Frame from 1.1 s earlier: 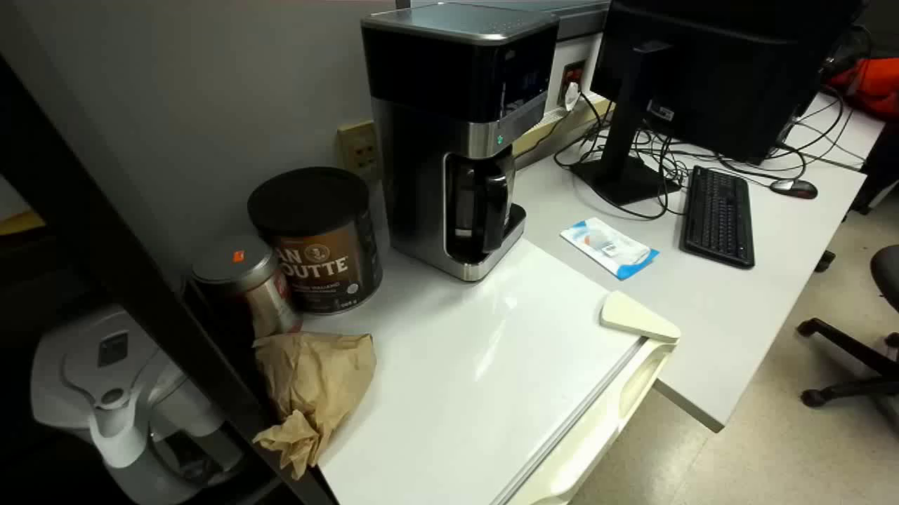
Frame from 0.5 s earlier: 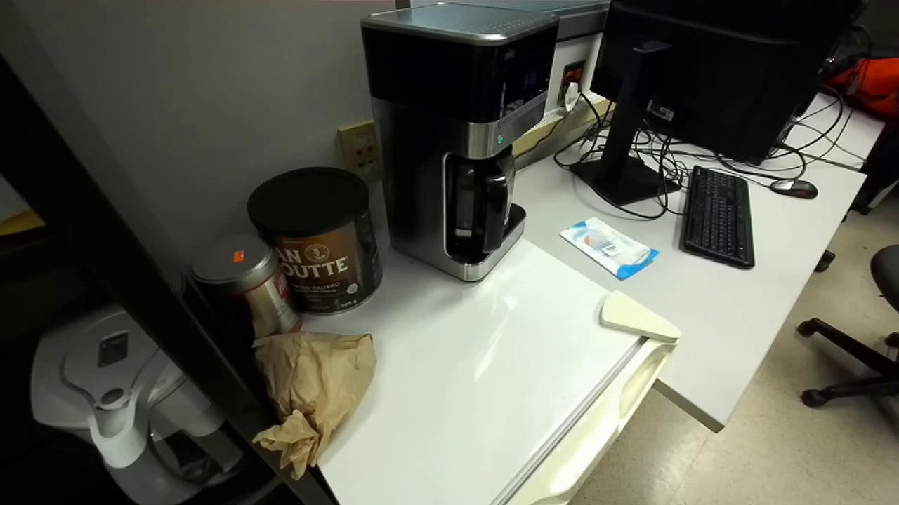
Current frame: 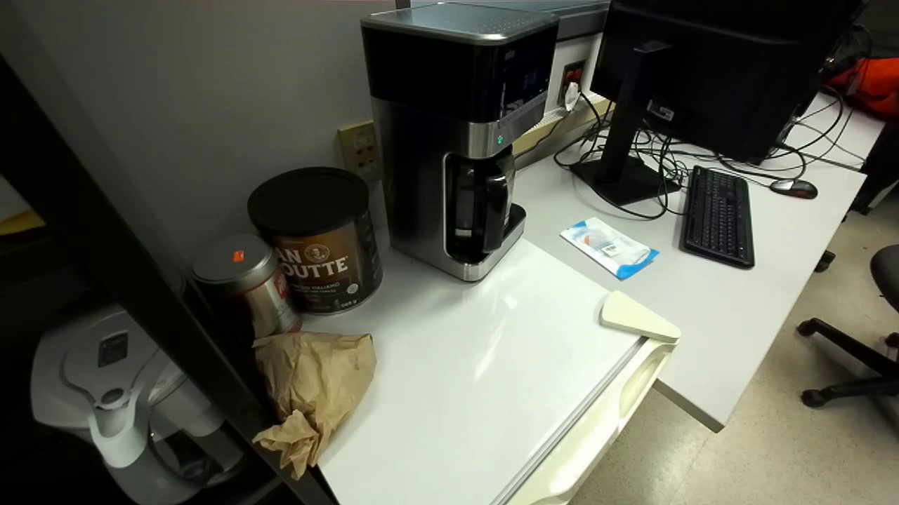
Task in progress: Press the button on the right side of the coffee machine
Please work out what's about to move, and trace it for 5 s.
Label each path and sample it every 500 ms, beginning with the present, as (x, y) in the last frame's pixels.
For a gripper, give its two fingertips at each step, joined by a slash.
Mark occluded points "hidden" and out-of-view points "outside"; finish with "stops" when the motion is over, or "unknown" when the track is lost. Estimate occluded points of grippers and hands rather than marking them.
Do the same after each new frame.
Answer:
robot gripper: outside outside outside (734, 58)/(739, 55) (646, 67)/(650, 65) (609, 82)/(614, 79) (572, 96)/(577, 93) (544, 110)/(549, 105) (552, 118)/(558, 114) (560, 126)/(566, 122) (566, 132)/(572, 128)

